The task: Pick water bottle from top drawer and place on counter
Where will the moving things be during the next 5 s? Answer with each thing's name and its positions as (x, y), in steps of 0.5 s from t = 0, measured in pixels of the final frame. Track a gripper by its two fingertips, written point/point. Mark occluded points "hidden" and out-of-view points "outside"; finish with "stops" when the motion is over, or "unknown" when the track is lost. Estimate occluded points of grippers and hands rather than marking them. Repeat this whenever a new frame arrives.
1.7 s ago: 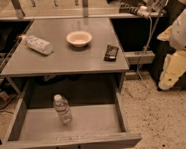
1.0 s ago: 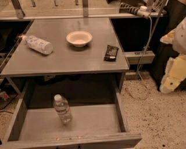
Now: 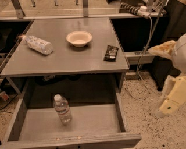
robot gripper with yellow fingers: (159, 114)/(149, 51) (144, 113)/(137, 55) (129, 112)/(125, 60) (126, 114)/(122, 62) (115, 120)/(112, 67) (101, 127)/(97, 73) (93, 123)/(92, 73) (85, 118)/(85, 74) (70, 120)/(73, 80) (67, 120)/(71, 80) (62, 118)/(67, 80)

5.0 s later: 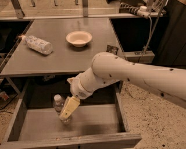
clear water bottle with red-striped label: (62, 110) (62, 110) (62, 110) (62, 110) (62, 110) (63, 111) (63, 111) (63, 109) (63, 103) (64, 93) (65, 81)
robot gripper with yellow fingers: (62, 118)/(67, 80) (60, 120)/(66, 82) (57, 122)/(63, 84) (54, 123)/(60, 87) (52, 122)/(57, 91) (52, 115)/(54, 99) (52, 112)/(54, 100) (51, 109)/(53, 97) (50, 102)/(53, 91) (50, 92)/(54, 81) (50, 80)/(55, 69)

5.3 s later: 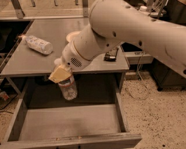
clear water bottle with red-striped label: (66, 80) (65, 68) (65, 58) (64, 50) (62, 43) (61, 40) (62, 39) (63, 39) (64, 41) stops
robot gripper with yellow fingers: (50, 79)/(56, 68) (49, 67)/(54, 56) (48, 55)/(53, 44) (48, 47)/(54, 37) (47, 38)/(53, 29) (47, 36)/(53, 26) (49, 34)/(54, 25) (51, 34)/(56, 26) (52, 36)/(57, 27) stops

